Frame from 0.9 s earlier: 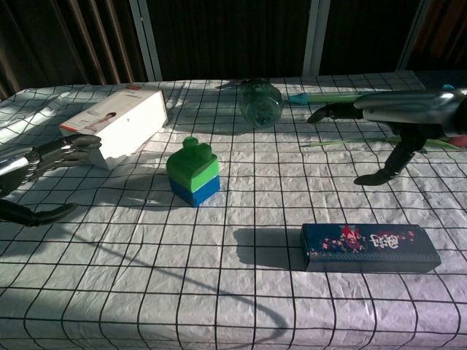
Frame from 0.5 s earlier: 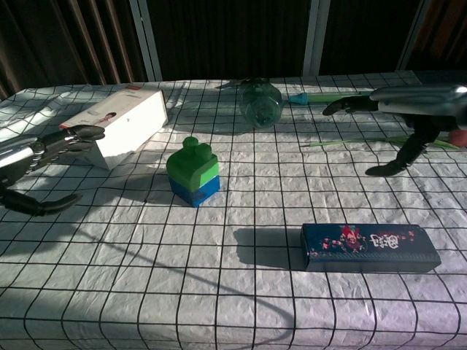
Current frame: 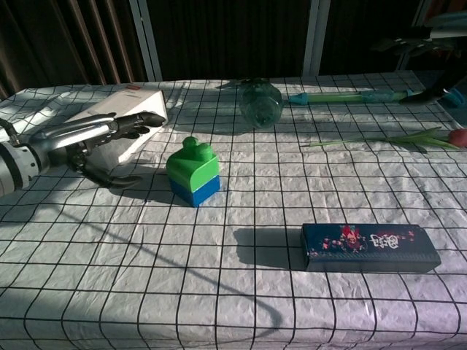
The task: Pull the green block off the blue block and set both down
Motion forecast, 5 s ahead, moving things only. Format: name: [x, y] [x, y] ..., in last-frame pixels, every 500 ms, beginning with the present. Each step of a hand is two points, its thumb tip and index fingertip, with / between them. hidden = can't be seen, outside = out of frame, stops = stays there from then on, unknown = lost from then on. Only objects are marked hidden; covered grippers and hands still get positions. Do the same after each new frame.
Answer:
green toy block: [193, 163] [193, 163] [192, 164] [187, 163] [171, 147] [146, 100] [164, 69] [177, 70] [174, 72] [170, 69] [117, 36]
blue toy block: [195, 185] [195, 185] [194, 186] [192, 185] [183, 167] [167, 119] [196, 85] [209, 88] [204, 93] [207, 93] [261, 110]
left robot hand: [142, 179]/[165, 120] [179, 185]/[204, 127] [192, 183]/[213, 146] [195, 179]/[213, 158] [179, 158]/[195, 140] [152, 106]/[166, 82] [166, 70]/[182, 41] [180, 73]/[197, 42] [177, 70]/[193, 44] [174, 67]/[189, 41] [120, 36]/[140, 13]
right robot hand: [399, 101]/[371, 48] [410, 83]/[386, 34] [414, 86]/[391, 40] [416, 88]/[393, 43] [408, 90]/[384, 45] [374, 90]/[353, 47] [269, 71]/[251, 42] [207, 86]/[212, 50] [200, 100]/[212, 60] [205, 97]/[216, 60] [260, 117]/[264, 80]

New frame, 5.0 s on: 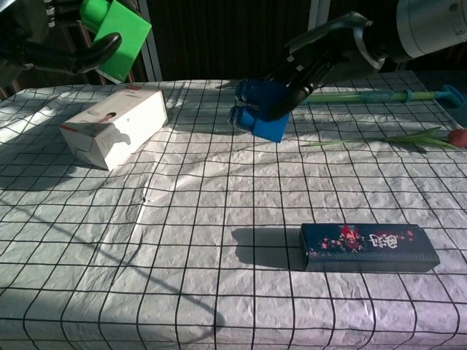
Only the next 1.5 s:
green toy block: [117, 36] [86, 152] [93, 201] [95, 202]
blue toy block: [261, 110] [339, 147] [360, 160] [363, 163]
left robot hand: [120, 36]/[140, 13] [94, 155]/[106, 140] [101, 207]/[122, 176] [11, 173]/[26, 93]
right robot hand: [260, 117]/[264, 80] [344, 157]/[328, 124] [371, 161]/[339, 121] [441, 126]/[406, 64]

